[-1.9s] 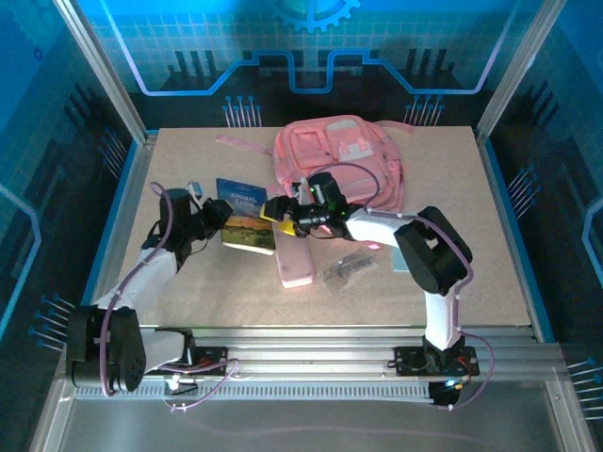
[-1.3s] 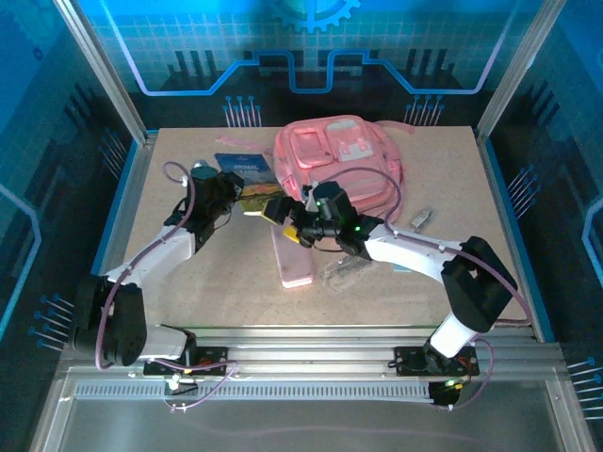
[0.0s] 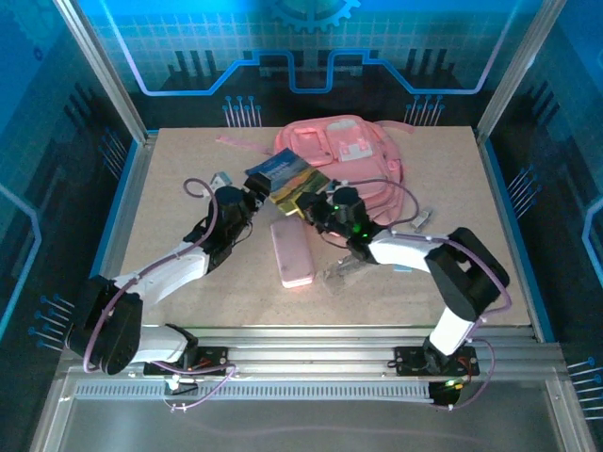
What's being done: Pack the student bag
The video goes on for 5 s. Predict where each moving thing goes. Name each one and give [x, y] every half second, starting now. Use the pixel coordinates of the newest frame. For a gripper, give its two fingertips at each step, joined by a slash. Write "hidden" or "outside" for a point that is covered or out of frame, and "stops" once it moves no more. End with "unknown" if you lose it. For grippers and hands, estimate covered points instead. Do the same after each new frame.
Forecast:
blue book with landscape cover: [288, 180] [384, 174] [424, 192] [436, 198] [438, 198] [428, 203] [374, 196] [339, 179] hidden hidden hidden
robot's left gripper: [252, 196]/[264, 178] [305, 182]/[328, 181] [346, 186]/[366, 200] [340, 193]/[354, 206] [348, 194]/[348, 194] [345, 155]/[346, 155] [351, 150]/[351, 150] [354, 150]/[354, 150] [354, 153]/[354, 153] [351, 161]/[359, 160] [288, 181]/[306, 172]
robot's right gripper: [294, 199]/[294, 201] [380, 194]/[382, 196] [434, 217]/[436, 219] [434, 220]/[435, 221] [435, 220]/[436, 221] [433, 221]/[433, 222] [383, 217]/[384, 219] [345, 193]/[346, 194] [352, 190]/[362, 205] [403, 203]/[423, 217] [383, 214]/[405, 224]

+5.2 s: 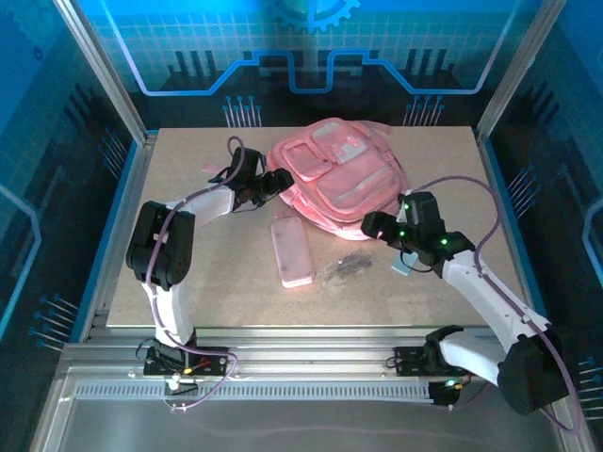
robot's left gripper: [274, 193]/[290, 182] [282, 189]/[290, 183] [284, 188]/[284, 188] [289, 189]/[289, 189] [297, 187]/[297, 187] [297, 186]/[297, 186] [297, 186]/[297, 186] [293, 191]/[293, 191] [291, 192]/[291, 192] [282, 174]/[282, 174] [266, 193]/[279, 174]
robot's right gripper: [366, 223]/[388, 232] [362, 233]/[382, 243] [364, 209]/[372, 213] [363, 191]/[380, 197] [333, 204]/[347, 205] [305, 223]/[314, 223] [305, 209]/[314, 209] [307, 213]/[308, 213] [333, 230]/[334, 230] [358, 235]/[359, 235] [316, 227]/[317, 228]

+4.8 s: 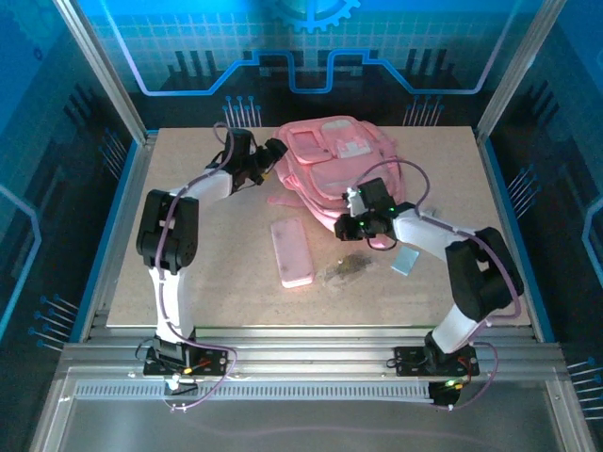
pink backpack: [338, 172] [337, 173] [336, 174] [333, 173] [342, 169] [342, 169] [340, 170] [337, 172] [329, 173] [322, 174] [320, 174]
pink pencil case: [292, 251] [292, 251] [292, 251] [292, 251] [292, 251] [290, 252] [287, 253] [283, 255] [277, 258] [270, 261] [268, 262]
clear plastic bag of dark items: [346, 271] [342, 276] [338, 281] stops
robot's left gripper: [270, 169]/[284, 151] [287, 203]/[299, 185] [303, 196]/[304, 194] [303, 196]/[304, 194] [303, 182]/[305, 180] [275, 178]/[288, 163] [283, 198]/[289, 188] [290, 201]/[290, 201] [277, 196]/[277, 196] [260, 200]/[275, 178] [288, 218]/[289, 216]
robot's right gripper: [336, 232]/[337, 231] [304, 225]/[304, 225] [321, 233]/[322, 233] [357, 225]/[358, 225] [346, 230]/[346, 230] [300, 223]/[300, 223] [290, 219]/[290, 219] [316, 237]/[316, 237] [362, 227]/[363, 227] [323, 229]/[324, 229] [320, 236]/[320, 236]

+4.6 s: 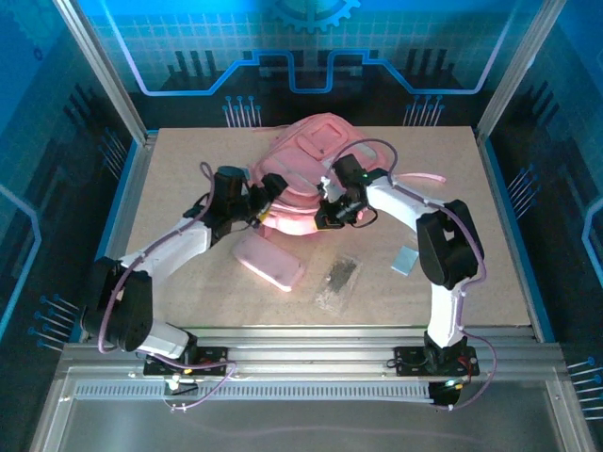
robot's left gripper: [269, 208]/[285, 186] [290, 216]/[290, 216] [295, 211]/[295, 211] [292, 216]/[301, 206] [304, 197]/[316, 189] [309, 212]/[320, 204] [299, 209]/[310, 200] [277, 194]/[288, 186] [291, 200]/[303, 195] [309, 206]/[320, 200] [315, 202]/[323, 195]
robot's right gripper: [317, 228]/[318, 228] [329, 239]/[329, 239] [368, 216]/[369, 216] [362, 231]/[381, 233] [352, 189]/[371, 193] [344, 183]/[361, 189] [337, 193]/[354, 198] [311, 205]/[326, 209] [359, 210]/[375, 217] [359, 206]/[374, 218] [363, 207]/[367, 210]

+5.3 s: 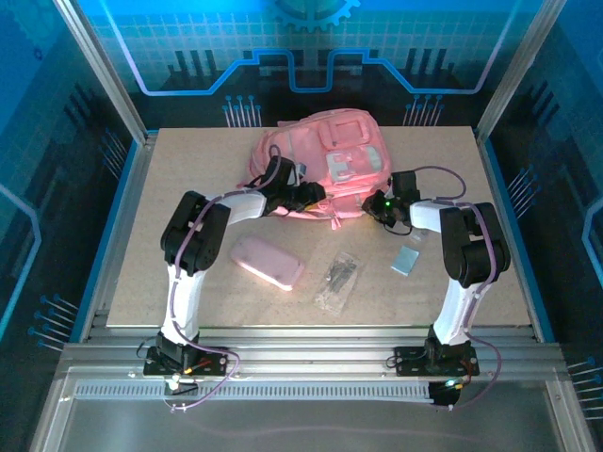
pink backpack: [321, 166] [321, 166] [321, 166] [321, 166] [321, 166] [321, 166] [323, 166] [333, 167] stops
robot's left gripper: [316, 201]/[325, 196] [317, 187]/[328, 187] [317, 195]/[328, 197] [320, 197]/[327, 199] [323, 201]/[323, 201] [320, 202]/[320, 202] [289, 202]/[289, 202] [301, 200]/[301, 200] [315, 205]/[315, 205] [276, 195]/[292, 192] [287, 191]/[301, 189]
robot's right gripper: [364, 207]/[367, 210] [364, 207]/[366, 208] [363, 207]/[366, 209] [363, 207]/[366, 209] [363, 207]/[366, 209] [365, 208]/[366, 208] [366, 208]/[367, 208] [378, 194]/[389, 203] [361, 190]/[373, 201] [339, 195]/[348, 204] [331, 192]/[339, 200]

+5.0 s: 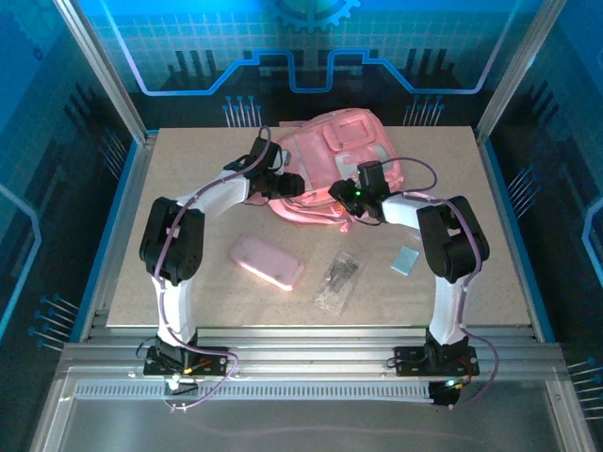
pink backpack: [334, 167] [334, 167] [335, 167] [340, 166] [344, 165] [337, 167] [330, 169] [324, 171] [322, 172] stops
robot's left gripper: [288, 191]/[301, 190] [289, 204]/[301, 203] [295, 206]/[303, 205] [306, 205]/[314, 200] [311, 205]/[315, 200] [312, 205]/[313, 204] [305, 206]/[305, 205] [282, 201]/[283, 200] [290, 206]/[290, 206] [289, 203]/[289, 203] [278, 201]/[279, 201]
robot's right gripper: [331, 192]/[339, 200] [331, 192]/[339, 200] [334, 191]/[341, 199] [340, 189]/[348, 197] [341, 189]/[349, 197] [342, 190]/[349, 197] [344, 197]/[344, 198] [339, 198]/[339, 199] [344, 188]/[356, 202] [350, 191]/[350, 192] [345, 195]/[345, 195]

